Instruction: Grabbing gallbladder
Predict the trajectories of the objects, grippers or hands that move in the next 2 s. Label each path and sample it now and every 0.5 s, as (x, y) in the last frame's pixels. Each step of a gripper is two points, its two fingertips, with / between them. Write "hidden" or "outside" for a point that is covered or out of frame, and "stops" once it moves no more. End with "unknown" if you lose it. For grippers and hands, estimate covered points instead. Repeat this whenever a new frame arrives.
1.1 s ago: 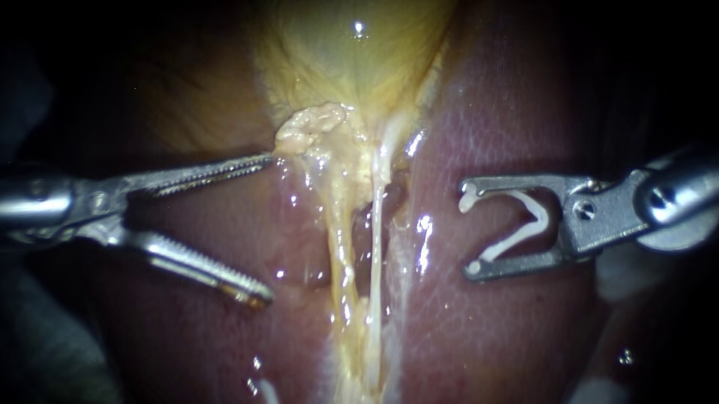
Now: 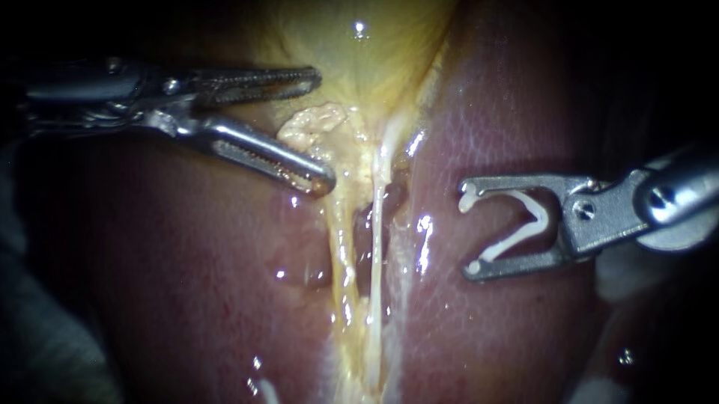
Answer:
left gripper: (319, 77)/(330, 187) (318, 100)/(330, 176) (322, 129)/(325, 156) (318, 132)/(315, 147) (284, 106)/(279, 122)

